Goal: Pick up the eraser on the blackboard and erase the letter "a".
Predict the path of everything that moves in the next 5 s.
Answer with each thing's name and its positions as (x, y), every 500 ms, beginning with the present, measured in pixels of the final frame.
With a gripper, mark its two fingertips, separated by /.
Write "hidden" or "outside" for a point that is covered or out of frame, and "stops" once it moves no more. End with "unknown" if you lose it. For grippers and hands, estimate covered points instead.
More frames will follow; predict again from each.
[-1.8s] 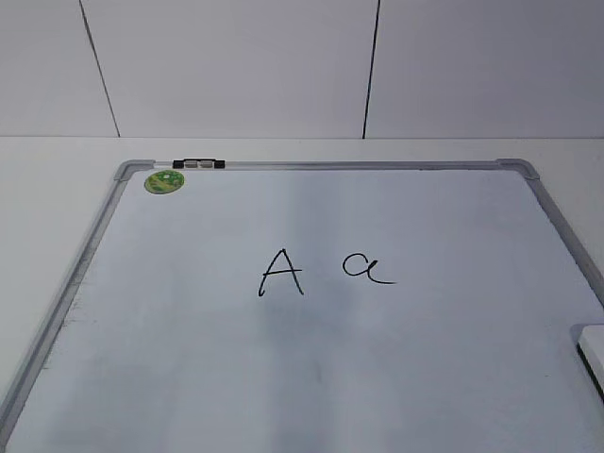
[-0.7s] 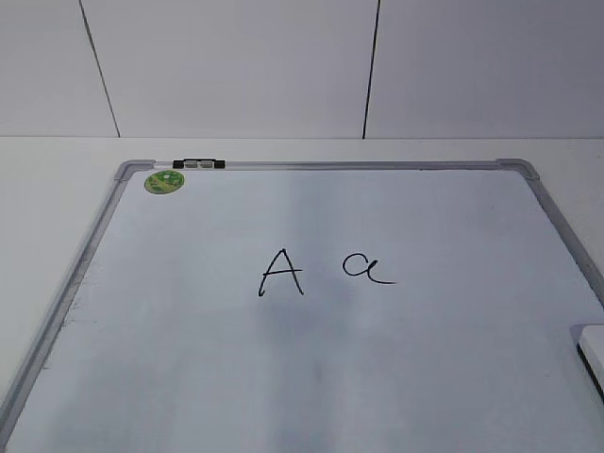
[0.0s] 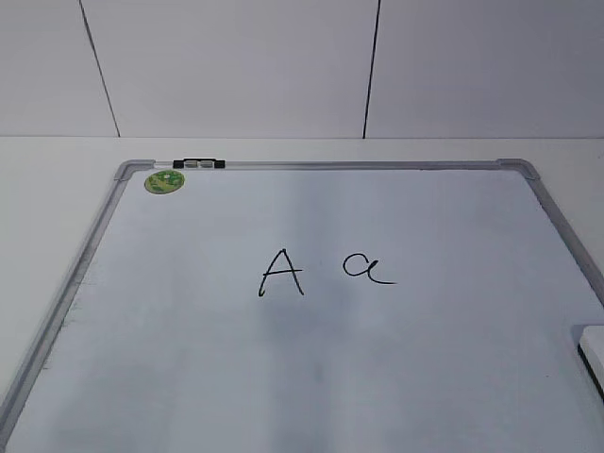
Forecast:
robot's left gripper: outside outside outside outside outside outside/(19, 216) (24, 248)/(69, 246) (45, 252)/(87, 251) (50, 264)/(91, 262) (52, 256)/(93, 255) (54, 269)/(95, 268)

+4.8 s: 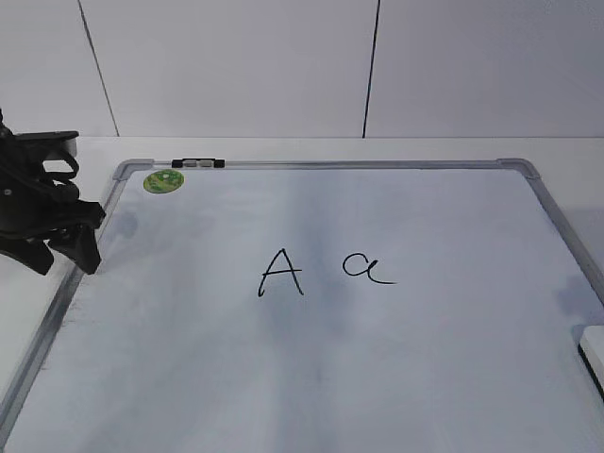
robot's left gripper: (53, 266)/(94, 266) (57, 275)/(97, 274) (56, 277)/(97, 276) (65, 278)/(92, 276) (73, 278)/(84, 277) stops

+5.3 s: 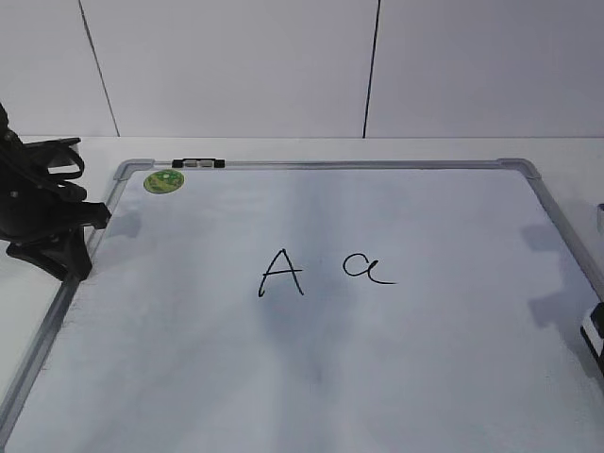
white board eraser: (600, 346) (593, 289) (570, 233) (504, 245) (438, 258) (408, 266) (399, 269) (398, 269) (399, 268) (401, 267) (420, 228)
robot's right gripper: outside (592, 309)/outside (543, 238)/(598, 232) (441, 210)/(488, 201) (394, 253)/(434, 237) (379, 271)/(417, 255) (372, 274)/(409, 256) (344, 285)/(380, 262) (344, 286)/(381, 263) (371, 275)/(410, 256) (397, 252)/(437, 237)

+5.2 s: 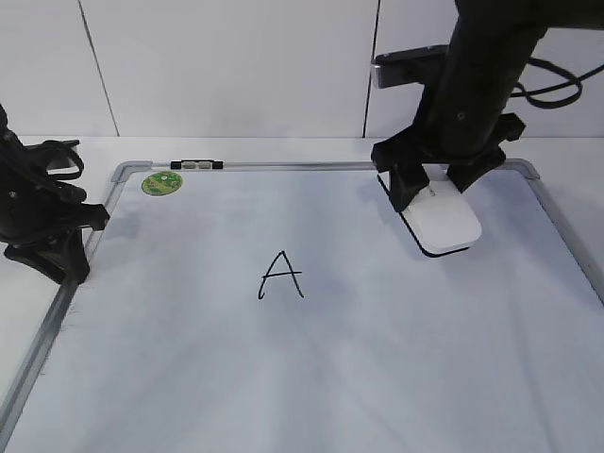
white board eraser: (428, 210) (486, 213) (566, 219) (570, 250) (565, 257) (565, 262) stops
robot's left gripper: (71, 282)/(82, 281) (73, 281)/(84, 280) (73, 281)/(84, 280) (73, 281)/(84, 280) (74, 281)/(85, 280) (74, 281)/(84, 280) (74, 281)/(83, 280) (74, 281)/(82, 280) (50, 291)/(103, 286) (45, 208)/(99, 204) (1, 60)/(61, 56)
robot's right gripper: (401, 210)/(444, 197) (452, 204)/(501, 194) (553, 230)/outside (544, 258)/(594, 254) (545, 268)/(593, 262) (546, 270)/(595, 265) (544, 272)/(599, 266) (539, 256)/(598, 250) (524, 195)/(577, 192) (529, 156)/(585, 155) outside

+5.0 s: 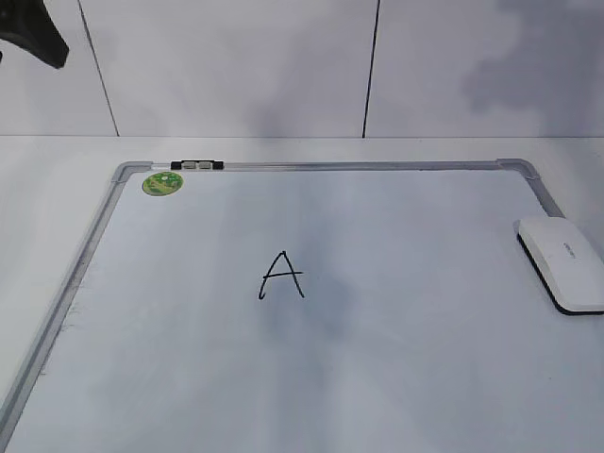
robot's left gripper: (7, 69)/(66, 65) outside outside outside outside outside outside outside outside outside outside

